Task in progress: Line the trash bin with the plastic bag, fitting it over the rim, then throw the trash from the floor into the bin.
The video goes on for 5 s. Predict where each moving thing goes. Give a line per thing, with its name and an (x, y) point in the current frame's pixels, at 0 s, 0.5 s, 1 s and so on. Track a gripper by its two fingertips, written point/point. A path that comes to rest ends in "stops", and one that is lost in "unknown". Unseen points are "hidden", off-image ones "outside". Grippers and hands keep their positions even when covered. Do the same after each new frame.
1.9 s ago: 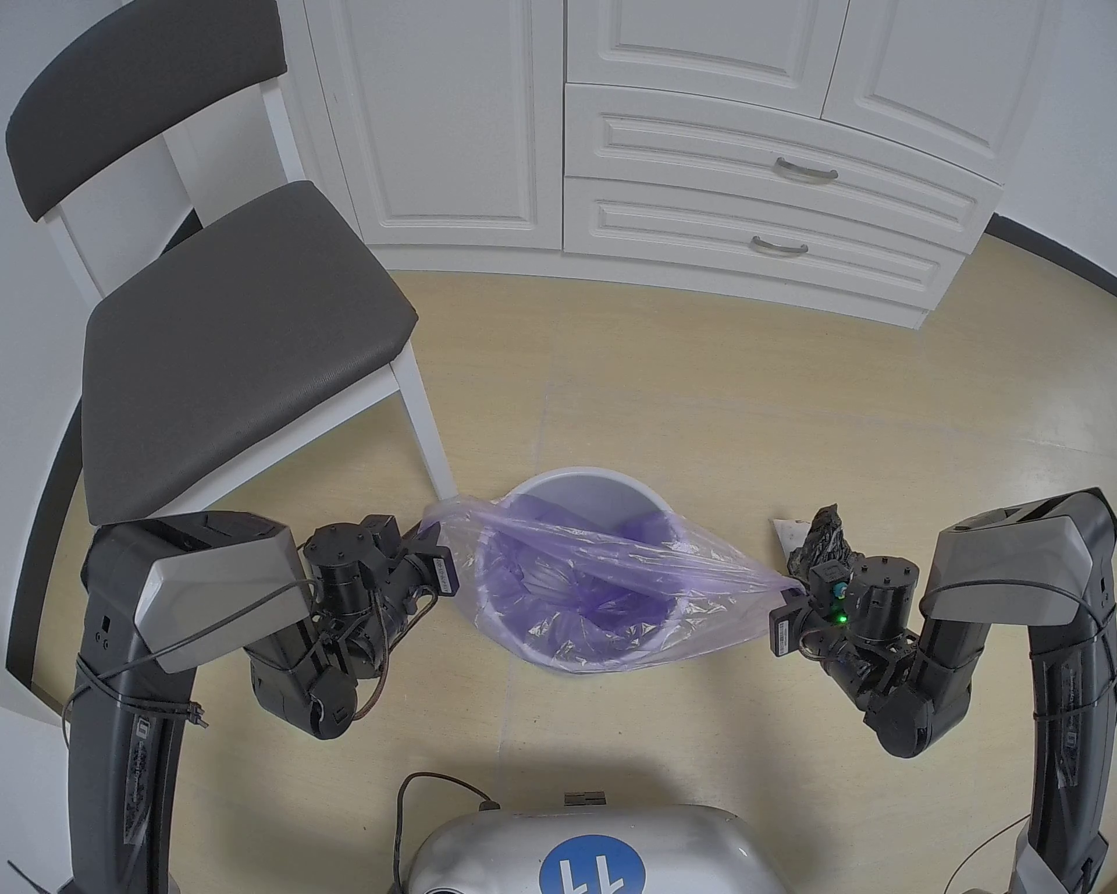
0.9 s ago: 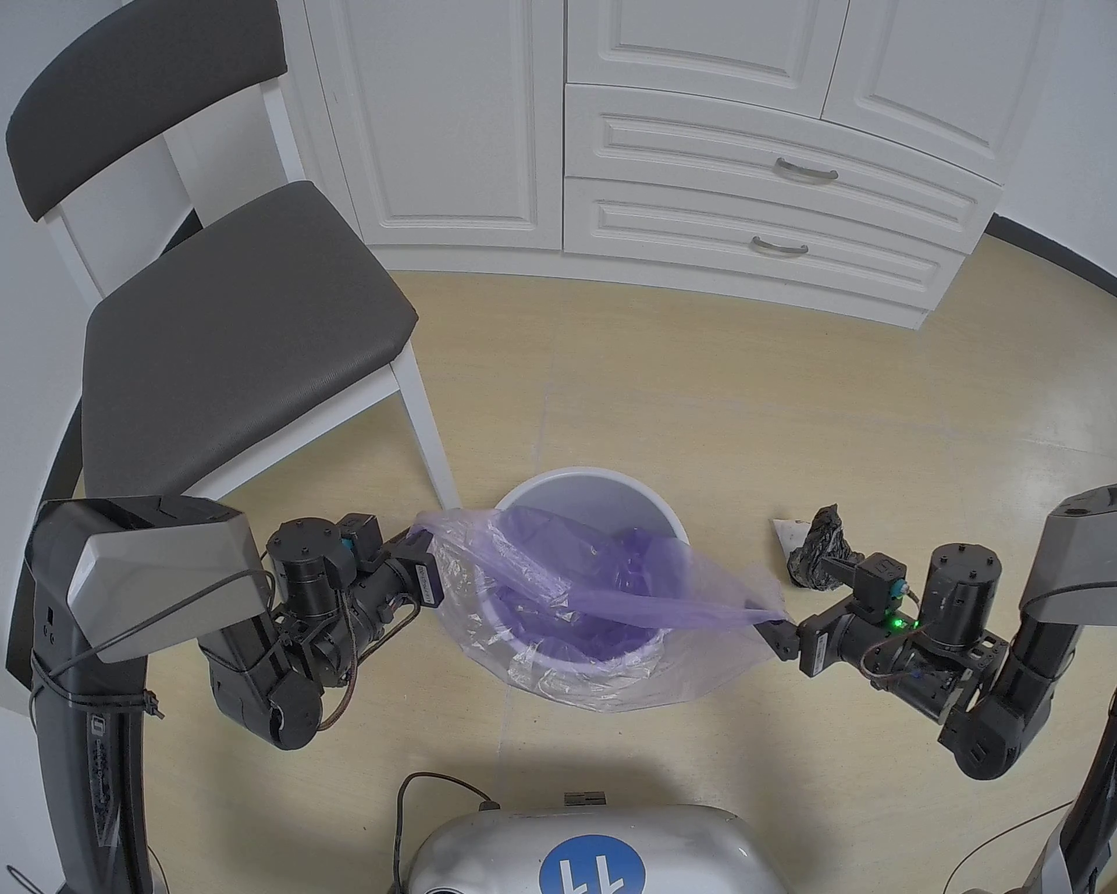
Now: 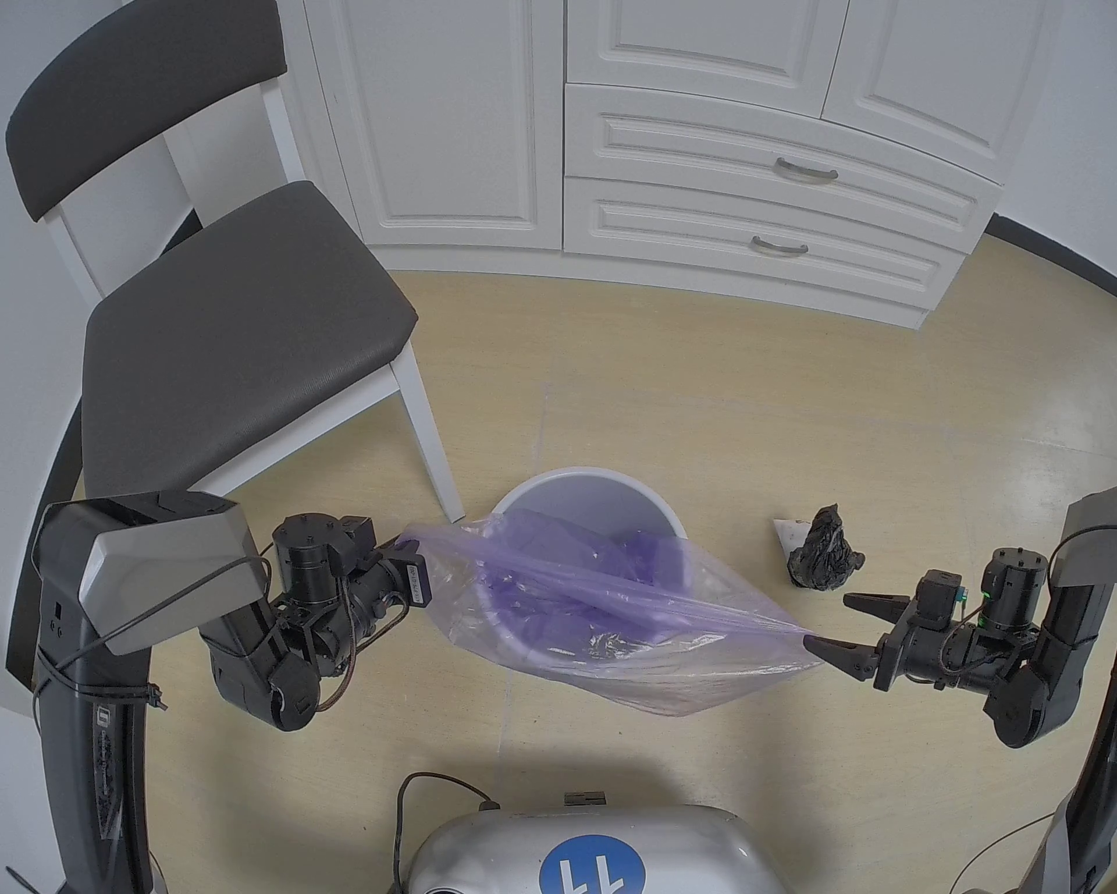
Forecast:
robot's left gripper: (408, 539)/(412, 540) (415, 541)/(419, 541) (430, 552)/(434, 553) (395, 552)/(472, 562) (393, 547)/(472, 556) (391, 541)/(469, 549) (389, 535)/(468, 543) stops
robot's right gripper: (809, 642)/(847, 602) (824, 622)/(868, 585) (771, 593)/(850, 552) (615, 624)/(702, 543) (511, 762)/(576, 656) (521, 692)/(581, 607) (500, 698)/(560, 611) (473, 769)/(523, 675) (517, 701)/(573, 621) (533, 666)/(593, 588) (547, 630)/(609, 562)

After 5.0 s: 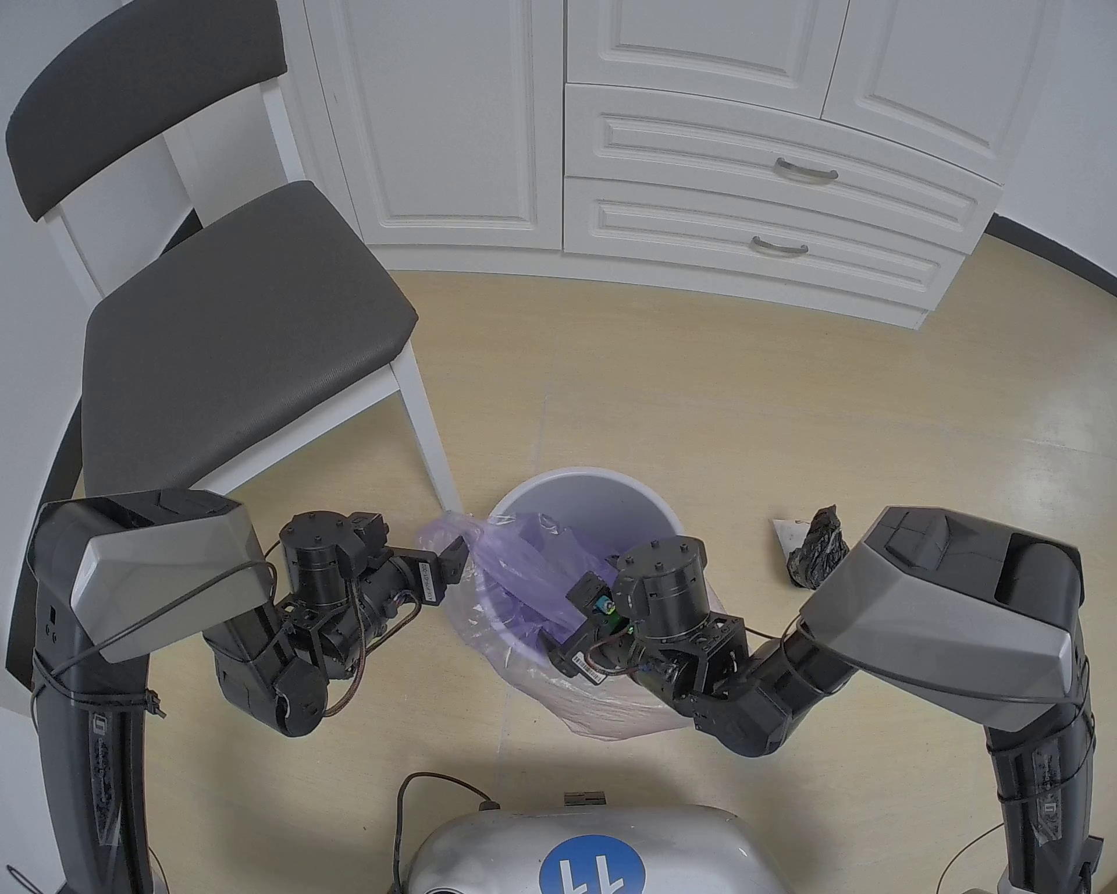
purple plastic bag: (581, 622) (579, 613) (578, 613) (583, 612) (595, 593) (598, 563) (595, 563) stops
robot's left gripper: (385, 531)/(463, 537) (385, 532)/(464, 539) (384, 533)/(462, 540) (384, 531)/(462, 538) (384, 529)/(462, 535) (384, 523)/(463, 529) (385, 519)/(463, 525) (385, 512)/(464, 518) (385, 515)/(464, 521) (394, 520)/(474, 528) (435, 514)/(512, 525)
robot's right gripper: (547, 630)/(609, 562) (557, 601)/(624, 539) (560, 599)/(628, 537) (573, 583)/(613, 547) (610, 488)/(614, 486) (618, 431)/(622, 430) (613, 426)/(617, 424) (600, 418)/(633, 408) (594, 472)/(671, 430) (620, 484)/(705, 436) (685, 554)/(775, 531)

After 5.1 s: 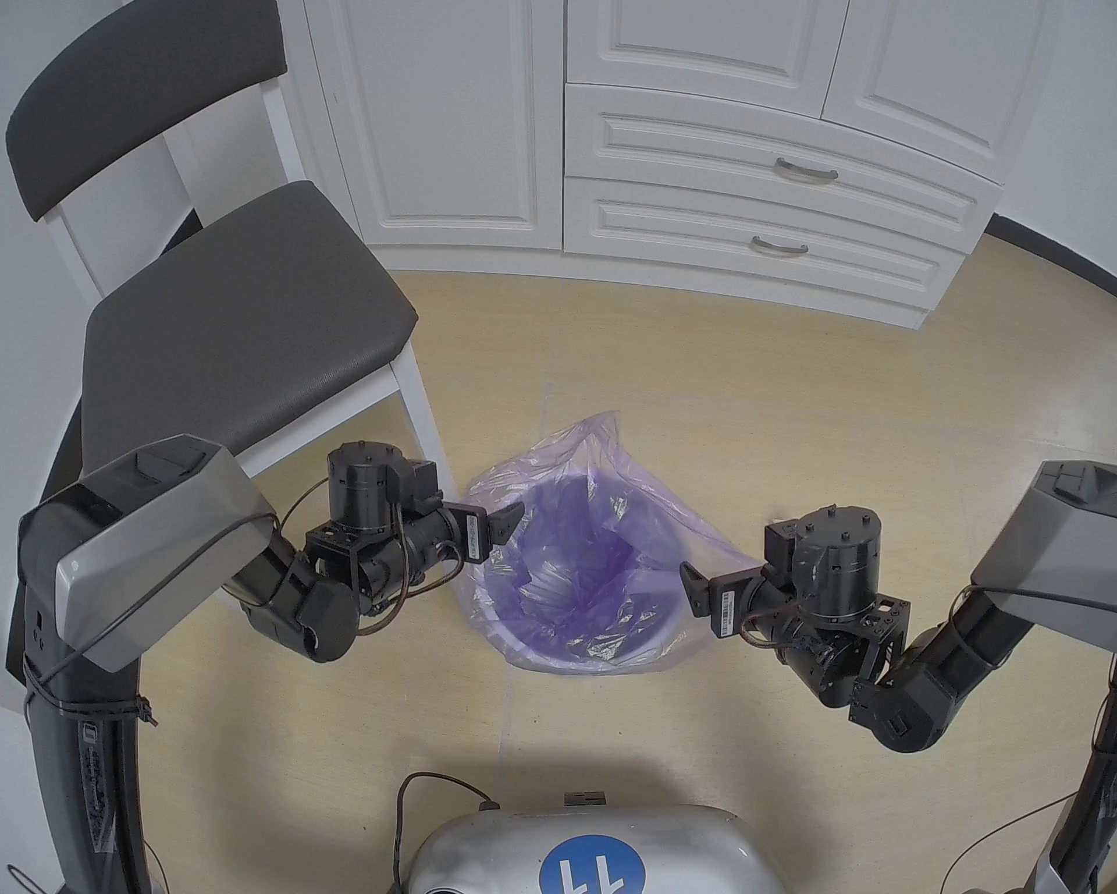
robot's left gripper: (439, 497)/(516, 507) (433, 475)/(509, 483) (432, 478)/(510, 487) (440, 487)/(518, 501) (433, 486)/(509, 499) (416, 482)/(489, 491) (416, 491)/(490, 501) (412, 489)/(486, 498) (413, 489)/(487, 497) (410, 481)/(485, 486) (414, 472)/(488, 471)
robot's right gripper: (689, 566)/(778, 545) (677, 560)/(762, 546) (689, 507)/(769, 508) (679, 445)/(754, 466) (679, 450)/(756, 469) (684, 449)/(759, 469) (686, 474)/(762, 488) (694, 476)/(770, 489) (702, 471)/(776, 485) (704, 463)/(777, 479) (711, 460)/(781, 478)

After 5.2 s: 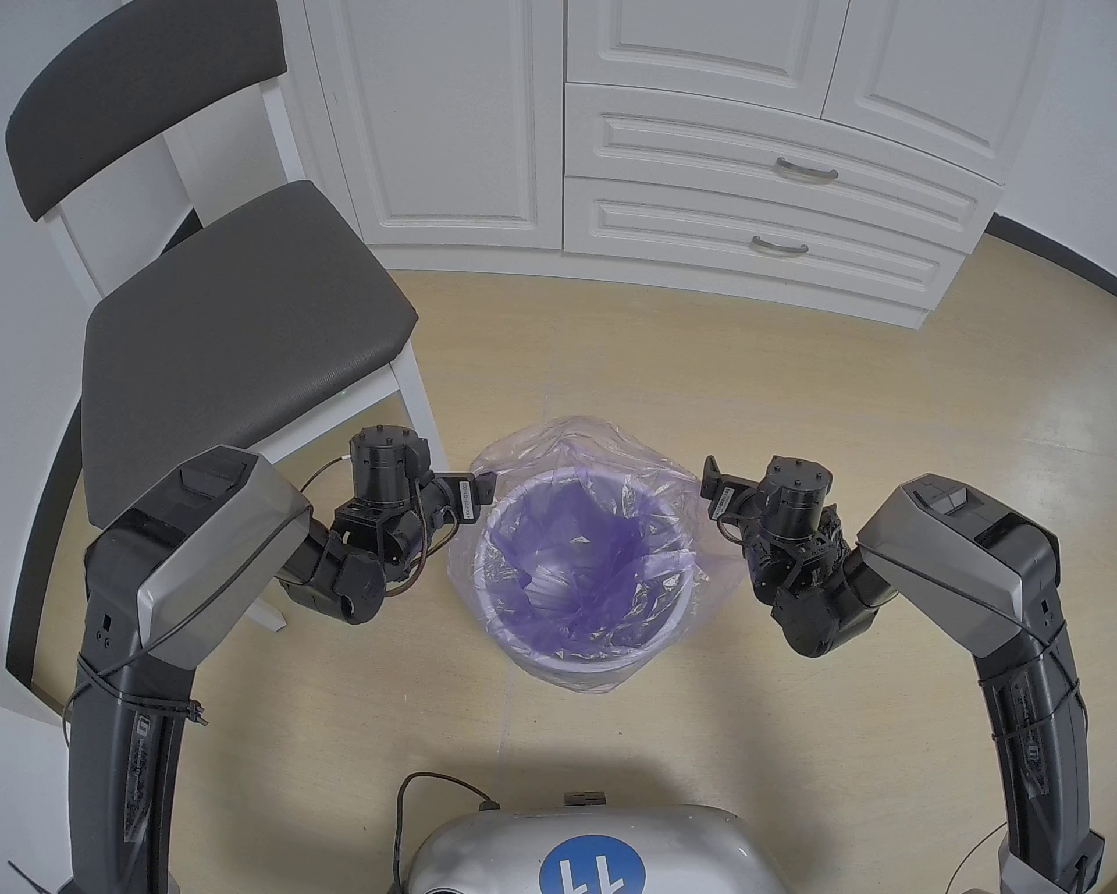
purple plastic bag: (588, 553) (589, 553) (589, 553) (586, 556) (586, 558) (586, 564) (585, 573) (585, 579) stops
robot's left gripper: (414, 473)/(488, 472) (411, 487)/(487, 491) (412, 487)/(489, 496) (413, 483)/(490, 490) (419, 476)/(494, 478) (422, 473)/(495, 468) (414, 494)/(485, 488) (404, 531)/(474, 530) (387, 520)/(462, 525) (381, 542)/(456, 557) (401, 567)/(473, 583)
robot's right gripper: (714, 460)/(784, 478) (728, 465)/(803, 478) (703, 496)/(782, 496) (700, 505)/(776, 507) (705, 509)/(779, 512) (714, 509)/(785, 513) (712, 517)/(782, 521) (713, 526)/(782, 529) (731, 519)/(802, 521) (721, 566)/(793, 555) (704, 594)/(774, 582)

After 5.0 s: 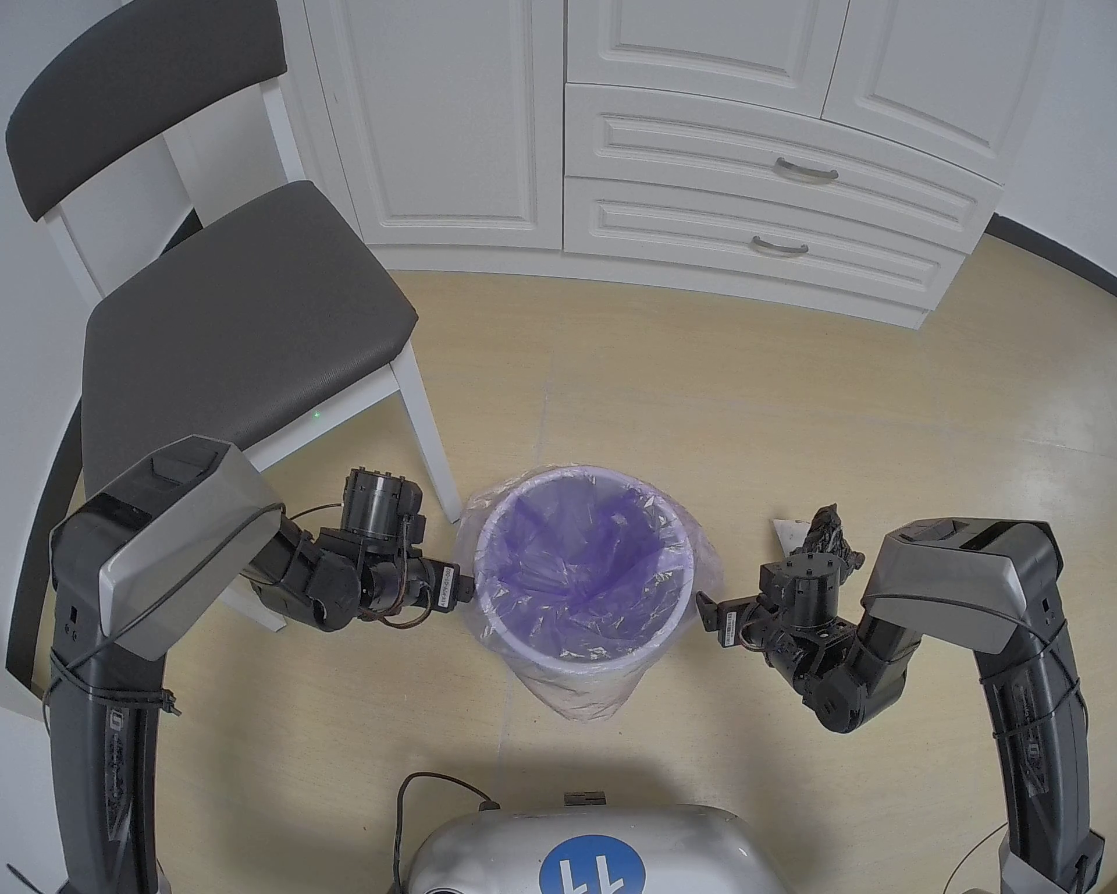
robot's left gripper: (401, 567)/(473, 583) (398, 579)/(469, 595) (387, 583)/(456, 598) (363, 556)/(431, 577) (365, 536)/(434, 556) (377, 546)/(445, 566) (409, 560)/(478, 573) (408, 569)/(476, 581) (379, 581)/(451, 597) (348, 548)/(423, 563) (332, 522)/(409, 536)
robot's right gripper: (704, 594)/(774, 582) (714, 599)/(781, 589) (720, 602)/(787, 591) (716, 570)/(784, 566) (683, 567)/(744, 577) (673, 596)/(735, 606) (681, 594)/(744, 600) (700, 598)/(766, 598) (730, 585)/(802, 563) (636, 572)/(714, 517) (558, 551)/(631, 491)

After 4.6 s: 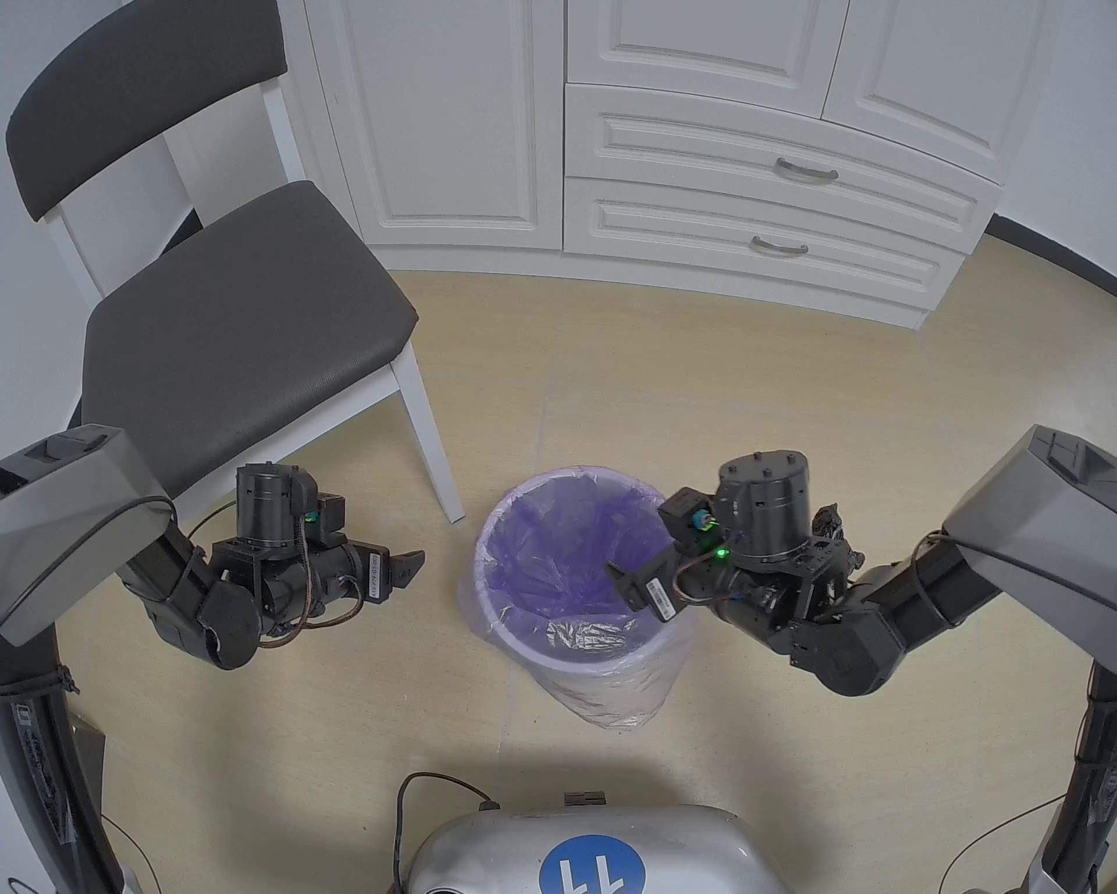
robot's left gripper: (342, 541)/(418, 557) (331, 520)/(408, 534) (331, 517)/(408, 531) (331, 514)/(408, 529) (330, 511)/(407, 526) stops
robot's right gripper: (613, 562)/(690, 502) (552, 553)/(623, 494) (538, 575)/(612, 526) (548, 599)/(625, 554) (558, 642)/(634, 586) (555, 663)/(631, 604) (554, 668)/(626, 613) (544, 663)/(617, 605) (539, 609)/(616, 553) (577, 597)/(641, 538) (611, 609)/(669, 542)

